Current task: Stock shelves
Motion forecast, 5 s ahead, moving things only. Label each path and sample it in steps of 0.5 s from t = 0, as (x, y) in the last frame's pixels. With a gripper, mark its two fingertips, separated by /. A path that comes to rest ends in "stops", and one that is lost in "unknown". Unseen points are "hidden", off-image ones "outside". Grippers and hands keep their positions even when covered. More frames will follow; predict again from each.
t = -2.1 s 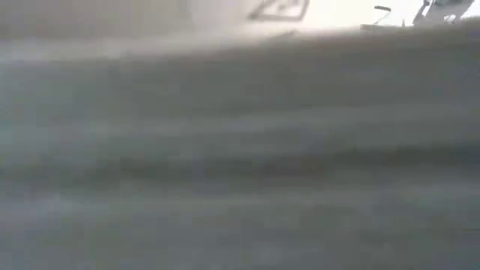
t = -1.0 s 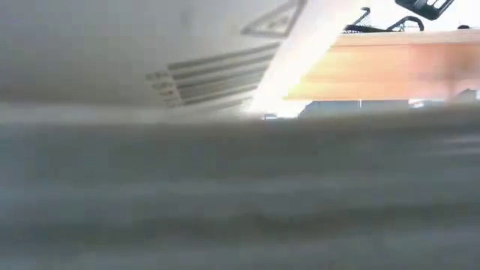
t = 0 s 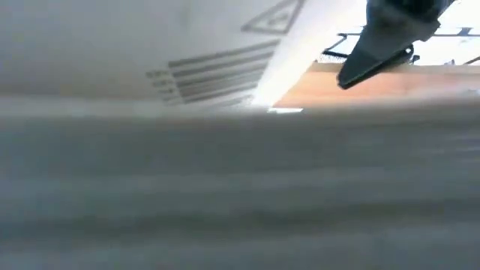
right gripper: (343, 87)/(339, 79) (340, 116)/(341, 110) (343, 136)/(346, 131) (352, 142)/(354, 137) (361, 148)/(363, 143) (359, 108)/(364, 105) (352, 110)/(356, 107) (340, 136)/(345, 131) (320, 138)/(325, 134) (299, 137)/(303, 134) (277, 140)/(282, 137)

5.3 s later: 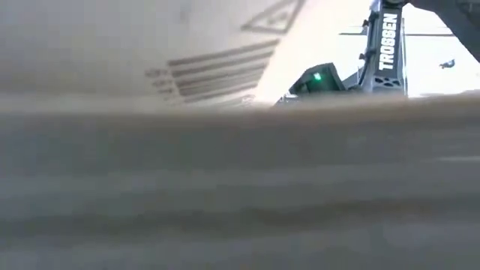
right gripper: (264, 143)/(269, 140) (251, 142)/(256, 139) (274, 82)/(278, 79) outside outside outside outside outside (259, 121)/(263, 123) outside outside

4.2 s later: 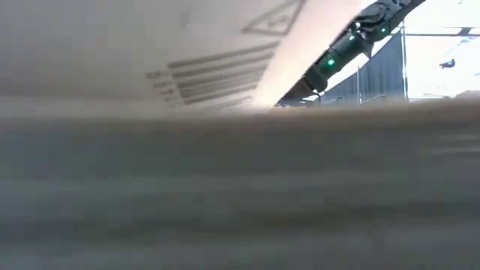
right gripper: (259, 121)/(263, 123) outside outside outside (302, 87)/(307, 87) (278, 117)/(283, 116) (256, 93)/(260, 92) (274, 86)/(277, 85) (311, 124)/(315, 120) (340, 149)/(344, 143) (347, 152)/(351, 147)

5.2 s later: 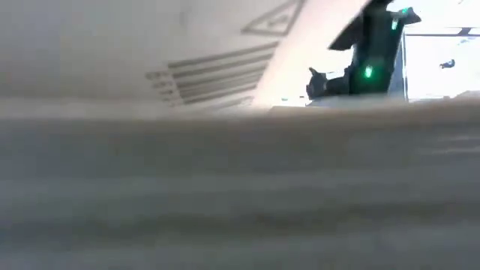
right gripper: (353, 161)/(357, 156) (345, 135)/(349, 130) (334, 128)/(340, 125) (331, 87)/(339, 86) (337, 79)/(342, 79) (369, 105)/(376, 104) (402, 114)/(408, 110) (388, 103)/(393, 100) (377, 113)/(383, 110) (391, 106)/(397, 103) (390, 110)/(396, 106)

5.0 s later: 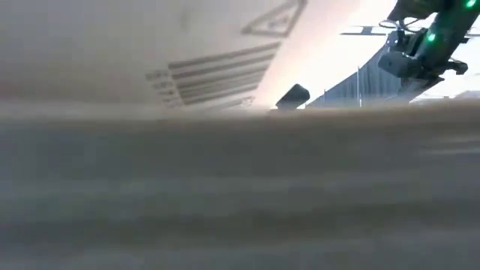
right gripper: (390, 110)/(396, 106) (389, 114)/(395, 110) (383, 107)/(391, 105) (399, 75)/(409, 78) (434, 36)/(437, 51) (429, 21)/(452, 11) (394, 18)/(395, 27) (382, 35)/(377, 50) (369, 57)/(368, 70) (367, 75)/(366, 86) (367, 75)/(366, 86)

